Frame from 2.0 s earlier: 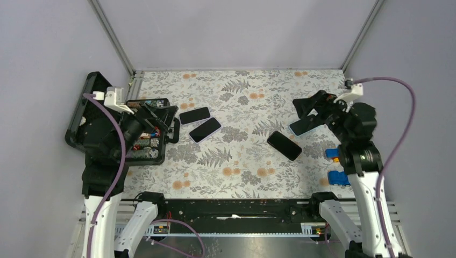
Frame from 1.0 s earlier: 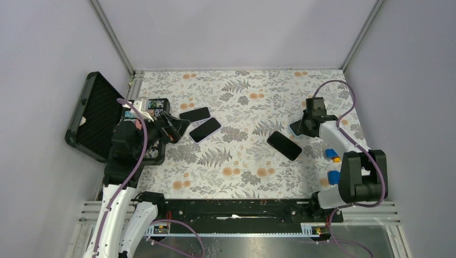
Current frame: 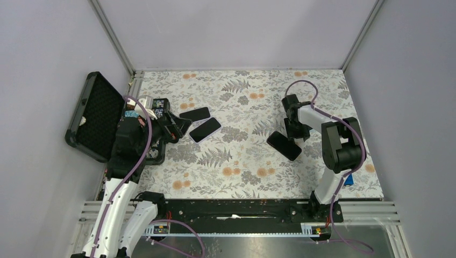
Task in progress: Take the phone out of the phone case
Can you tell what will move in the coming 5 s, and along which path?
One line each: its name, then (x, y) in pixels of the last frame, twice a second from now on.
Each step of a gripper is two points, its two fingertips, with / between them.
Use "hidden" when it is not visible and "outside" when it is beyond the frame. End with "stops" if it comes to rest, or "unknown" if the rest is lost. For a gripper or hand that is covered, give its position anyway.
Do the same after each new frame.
purple smartphone: (284, 145) (278, 150) (272, 154) (271, 154) (271, 154) (271, 154) (271, 155) (271, 155) (271, 155) (271, 153) (266, 151)
black phone case: (284, 145) (278, 150) (272, 154) (271, 154) (271, 154) (271, 154) (271, 155) (271, 155) (271, 155) (271, 153) (266, 151)
robot's left gripper: (175, 122)/(191, 120) (175, 122)/(192, 120) (175, 122)/(192, 120) (176, 122)/(192, 120) (175, 122)/(192, 120) (175, 122)/(192, 121) (176, 122)/(192, 121) (176, 123)/(192, 122) (176, 124)/(192, 122) (176, 124)/(192, 122) (194, 138)/(206, 131)
robot's right gripper: (295, 142)/(304, 140) (293, 143)/(302, 140) (277, 146)/(289, 141) (264, 152)/(276, 141) (262, 157)/(271, 142) (262, 158)/(270, 144) (260, 161)/(267, 146) (261, 161)/(268, 146) (263, 163)/(269, 147) (264, 160)/(270, 145) (251, 143)/(262, 131)

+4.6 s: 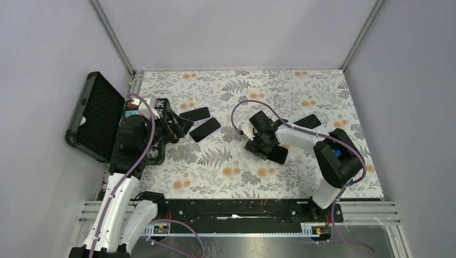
purple smartphone: (271, 152) (264, 151) (257, 149) (251, 148) (250, 148) (249, 146) (247, 138) (247, 129) (251, 125) stops
black phone case: (271, 152) (264, 151) (257, 149) (251, 148) (250, 148) (249, 146) (247, 138) (247, 129) (251, 125) stops
robot's left gripper: (177, 124)/(193, 122) (202, 140)/(215, 134) (223, 143)/(236, 141) (234, 138)/(243, 137) (240, 137)/(246, 135) (242, 138)/(243, 138) (238, 125)/(239, 125) (240, 117)/(240, 117) (242, 110)/(242, 110) (241, 113)/(242, 114) (249, 115)/(250, 115)
robot's right gripper: (261, 157)/(269, 142) (248, 143)/(260, 132) (244, 147)/(256, 137) (242, 148)/(254, 139) (240, 146)/(252, 138) (240, 145)/(254, 138) (248, 131)/(262, 124) (252, 141)/(261, 132) (254, 142)/(254, 138) (256, 140)/(255, 140) (253, 138)/(253, 138)

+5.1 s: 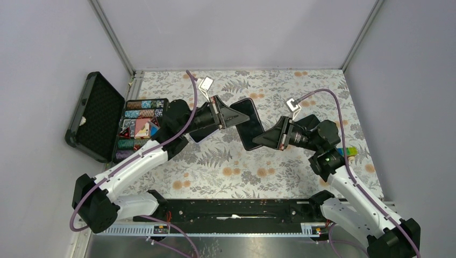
purple smartphone: (249, 124) (239, 113) (229, 102) (224, 96) (223, 93) stops
black phone case: (249, 124) (239, 113) (229, 102) (224, 96) (223, 93) stops
robot's left gripper: (249, 117)/(250, 117) (237, 106)/(238, 106) (224, 86)/(224, 85) (221, 89)/(221, 88) (220, 87)/(220, 87) stops
robot's right gripper: (252, 139)/(252, 139) (248, 133)/(252, 131) (246, 112)/(247, 114) (249, 100)/(246, 102) (244, 100)/(243, 101) (245, 98)/(243, 100) (244, 99)/(244, 100) (242, 102)/(242, 102) (245, 101)/(245, 104) (253, 108)/(250, 109) (232, 117)/(232, 117)

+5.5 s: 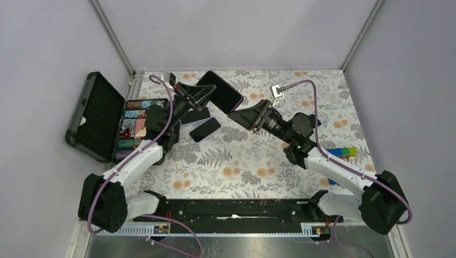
robot's right gripper: (228, 114)/(229, 112) (227, 112)/(227, 111) (228, 113)/(229, 113) (229, 112)/(231, 112) (233, 127)/(237, 126) (235, 123)/(244, 118) (232, 118)/(237, 114) (238, 110)/(242, 109) (239, 109)/(244, 108) (238, 107)/(241, 107) (237, 104)/(238, 105)

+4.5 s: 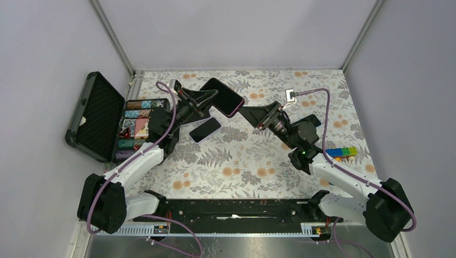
purple smartphone: (222, 98) (219, 96) (226, 98) (229, 104) (240, 119) (244, 135) (247, 141) (248, 143) (249, 143) stops
black phone case: (222, 98) (219, 96) (226, 98) (229, 104) (240, 119) (244, 135) (247, 141) (248, 143) (249, 143) (250, 143) (253, 142)
robot's left gripper: (219, 92)/(218, 90) (217, 90)/(216, 89) (223, 93)/(223, 92) (227, 100)/(226, 94) (221, 123)/(228, 113) (219, 133)/(234, 134) (237, 137)/(251, 146) stops
robot's right gripper: (239, 107)/(241, 106) (237, 104)/(238, 105) (235, 102)/(236, 104) (237, 108)/(237, 109) (249, 121)/(250, 122) (250, 135)/(251, 136) (248, 140)/(249, 141) (247, 141)/(248, 142) (247, 141)/(248, 141) (245, 143)/(246, 143) (244, 144)/(245, 145)

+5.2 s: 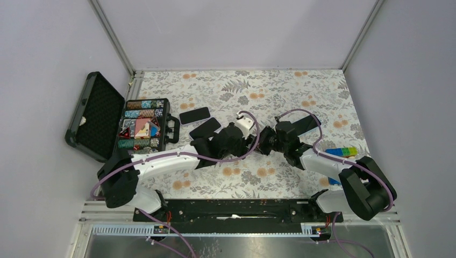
purple smartphone: (253, 142) (257, 140) (259, 140) (252, 134) (232, 115) (229, 111) (234, 117) (250, 113) stops
black phone case: (254, 142) (258, 141) (261, 141) (254, 136) (266, 110) (275, 105) (272, 108) stops
robot's left gripper: (238, 140)/(248, 147) (240, 140)/(245, 143) (236, 137)/(239, 139) (234, 132)/(234, 133) (222, 110)/(223, 111) (225, 114)/(226, 114) (231, 121)/(232, 121) (245, 111)/(245, 112) (249, 107)/(249, 107) (251, 110)/(251, 112) (254, 114)/(255, 119)
robot's right gripper: (244, 144)/(245, 145) (245, 143)/(246, 144) (247, 145)/(248, 146) (250, 142)/(251, 143) (273, 114)/(274, 115) (279, 109)/(279, 111) (276, 106)/(282, 118) (284, 109)/(291, 121) (299, 115)/(309, 126) (301, 120)/(311, 132) (303, 121)/(313, 132)

